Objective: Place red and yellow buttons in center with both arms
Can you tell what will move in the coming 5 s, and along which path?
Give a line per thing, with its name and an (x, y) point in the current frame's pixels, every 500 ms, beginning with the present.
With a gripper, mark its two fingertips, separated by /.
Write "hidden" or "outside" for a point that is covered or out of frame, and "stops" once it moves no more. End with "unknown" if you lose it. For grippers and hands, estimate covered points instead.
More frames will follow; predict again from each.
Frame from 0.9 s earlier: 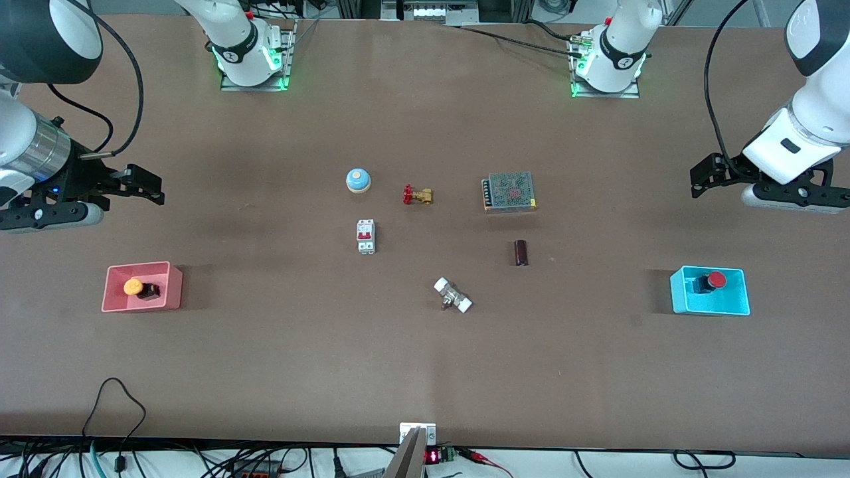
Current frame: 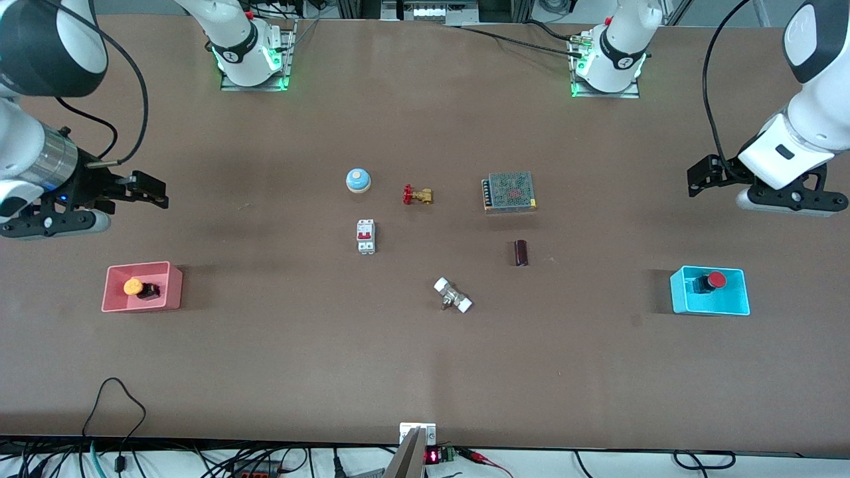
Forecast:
yellow push button: (141, 288) (141, 288) (141, 288) (141, 288) (141, 288) (141, 288) (141, 288) (141, 288) (141, 288) (132, 269) (231, 250)
red push button: (711, 281) (711, 281) (711, 281) (711, 281) hidden hidden (700, 276) (627, 256) (584, 241) stops
robot's left gripper: (691, 193)/(742, 198) (717, 234)/(766, 236) (720, 276)/(759, 277) (705, 281)/(740, 282) (694, 281)/(721, 281) (712, 290)/(727, 291) (704, 276)/(719, 278) (609, 249)/(622, 250) (580, 242)/(592, 242) (570, 240)/(592, 240) (602, 247)/(640, 250)
robot's right gripper: (116, 210)/(164, 204) (124, 234)/(169, 228) (100, 263)/(146, 256) (88, 300)/(131, 291) (106, 304)/(147, 295) (117, 298)/(156, 290) (125, 297)/(156, 289) (127, 295)/(152, 288) (134, 294)/(148, 290) (126, 277)/(141, 271) (227, 254)/(241, 251)

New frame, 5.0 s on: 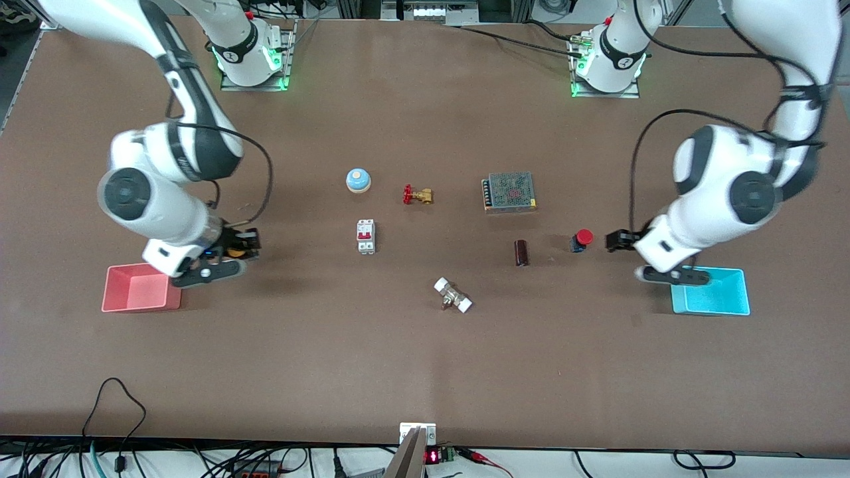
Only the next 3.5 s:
yellow push button: (240, 248) (265, 253) (279, 256) stops
robot's left gripper: (610, 248)/(649, 251) (674, 235)/(722, 238) (684, 228)/(734, 232) (683, 227)/(733, 234) (710, 224)/(767, 230) (702, 209)/(758, 215) stops
robot's right gripper: (235, 255)/(249, 251) (266, 258)/(279, 255) (272, 262)/(284, 259) (267, 265)/(288, 260) (218, 255)/(259, 249) (109, 209)/(160, 208) (103, 174)/(154, 173) (106, 177)/(157, 176)

